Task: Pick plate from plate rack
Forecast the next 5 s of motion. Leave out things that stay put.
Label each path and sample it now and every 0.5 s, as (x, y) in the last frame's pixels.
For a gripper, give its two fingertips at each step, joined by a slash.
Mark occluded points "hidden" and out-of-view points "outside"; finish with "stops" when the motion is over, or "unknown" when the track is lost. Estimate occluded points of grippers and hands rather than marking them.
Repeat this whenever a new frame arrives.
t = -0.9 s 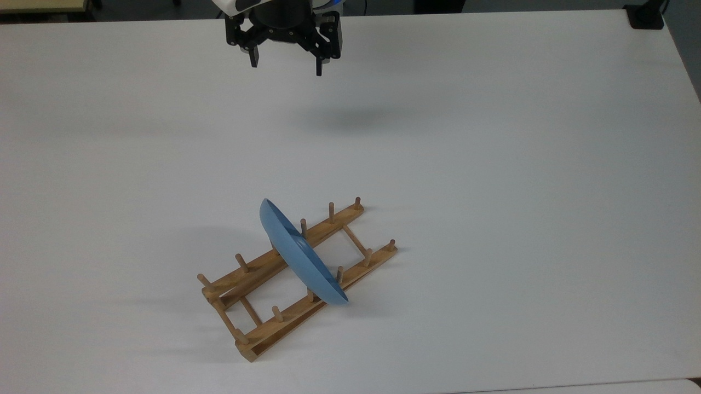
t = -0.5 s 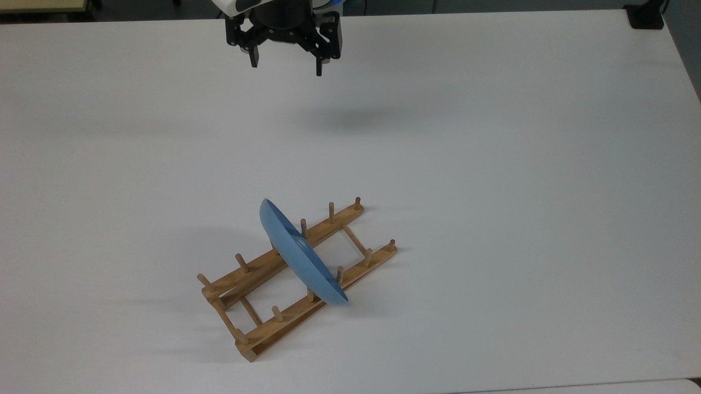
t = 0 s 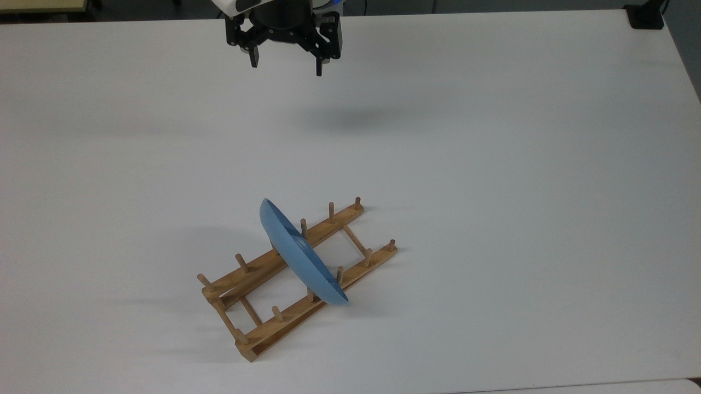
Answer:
blue plate: (303, 252) (303, 252) (303, 252) (303, 252) (302, 250) (278, 211) (278, 161) (295, 98) (302, 106) (300, 113) (299, 114)
gripper: (258, 64)/(317, 72) (256, 76)/(317, 81) (250, 165)/(294, 168) (248, 209)/(274, 210) (249, 208)/(254, 209) (209, 171)/(214, 172) (208, 151)/(211, 150) (240, 108)/(242, 107) (260, 132)/(262, 130) (252, 139)/(259, 135) (219, 123)/(264, 106)

